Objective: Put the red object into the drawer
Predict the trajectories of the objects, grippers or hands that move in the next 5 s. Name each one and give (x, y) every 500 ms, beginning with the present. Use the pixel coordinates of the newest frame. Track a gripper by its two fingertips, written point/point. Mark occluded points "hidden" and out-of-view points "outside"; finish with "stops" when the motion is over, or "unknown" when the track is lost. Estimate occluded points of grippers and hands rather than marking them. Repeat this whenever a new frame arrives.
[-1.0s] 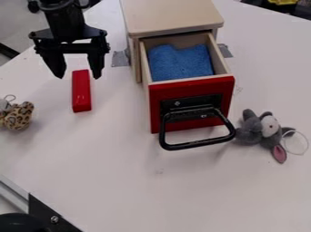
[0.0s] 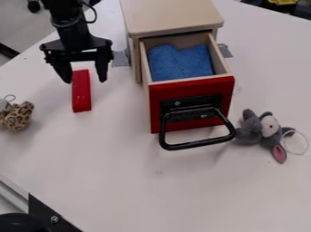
red rectangular block: (81, 91) (81, 91) (80, 91) (78, 91) (68, 92) (62, 82) (57, 65) (89, 41) (121, 16) (145, 21) (162, 30)
black robot gripper: (68, 82)/(103, 81) (64, 85)/(98, 84) (61, 88)/(94, 88) (57, 91)/(89, 90) (52, 92)/(80, 90) (48, 84)/(74, 81) (46, 69)/(69, 64) (77, 43)/(101, 39) (109, 16)/(133, 14) (134, 19)/(158, 19) (155, 28)/(177, 30)

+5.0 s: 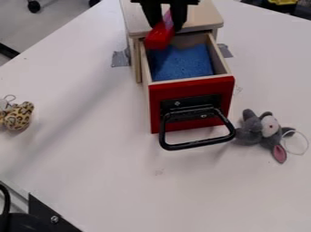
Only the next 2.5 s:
red rectangular block: (162, 30) (170, 39) (179, 49) (181, 53) (183, 71) (183, 71)
black robot gripper: (155, 28)/(177, 30) (164, 36)/(186, 38) (171, 44)/(193, 48) (174, 46)/(196, 52) (167, 42)/(200, 49) (155, 22)/(191, 26)

